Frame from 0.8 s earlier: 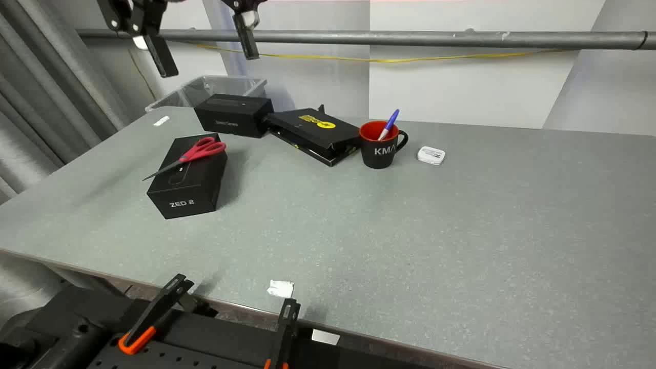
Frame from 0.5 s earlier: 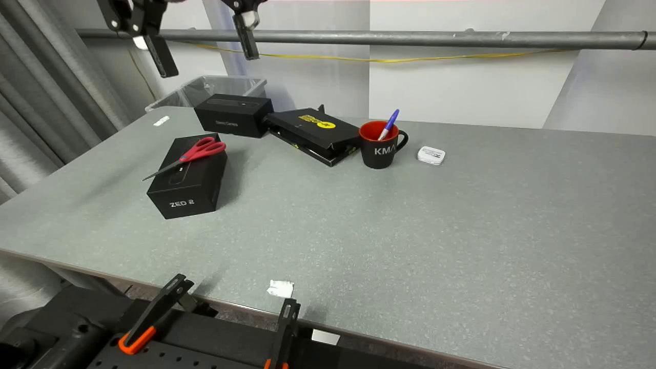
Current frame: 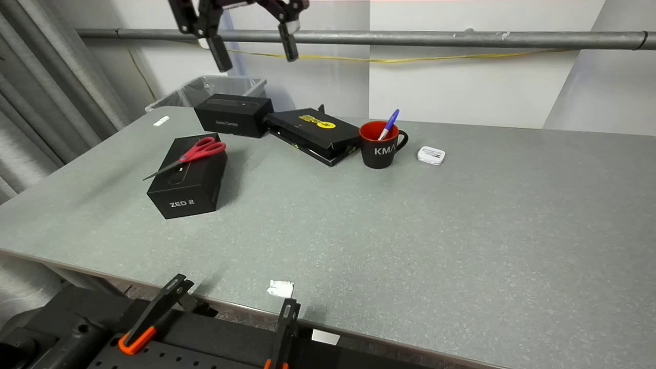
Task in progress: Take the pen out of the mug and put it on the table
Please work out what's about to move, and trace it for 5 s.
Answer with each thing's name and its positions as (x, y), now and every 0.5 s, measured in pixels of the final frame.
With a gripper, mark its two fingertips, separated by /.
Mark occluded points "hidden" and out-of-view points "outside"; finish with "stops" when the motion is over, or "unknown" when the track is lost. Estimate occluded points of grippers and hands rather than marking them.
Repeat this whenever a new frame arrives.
gripper: (293, 57)/(231, 69) (348, 77)/(296, 80) (347, 76)/(295, 79) (367, 86)/(325, 85) (399, 95)/(362, 91) (400, 98)/(364, 93) (403, 107)/(372, 99) (412, 114)/(383, 106) (413, 117)/(391, 112) (405, 116)/(399, 114) (404, 110)/(400, 110)

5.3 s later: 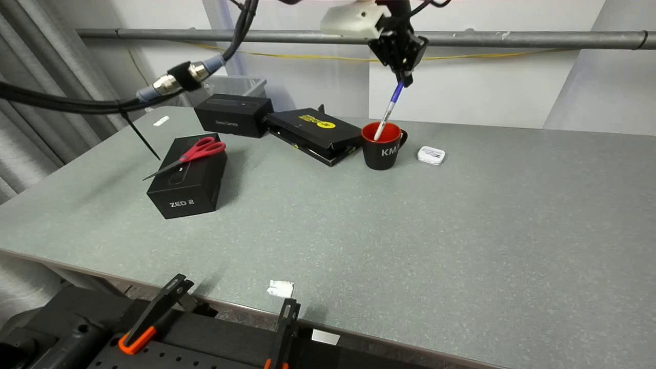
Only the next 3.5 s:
blue-capped marker pen: (388, 111) (345, 135) (308, 160) (311, 180) (319, 187) (332, 185) (340, 189) (350, 187)
gripper: (409, 84)/(405, 83) (383, 60)/(377, 59) (323, 135)/(319, 135) (321, 154)/(317, 155) (323, 164)/(318, 166) (328, 162)/(324, 164) (334, 153)/(319, 161) (342, 144)/(309, 161)

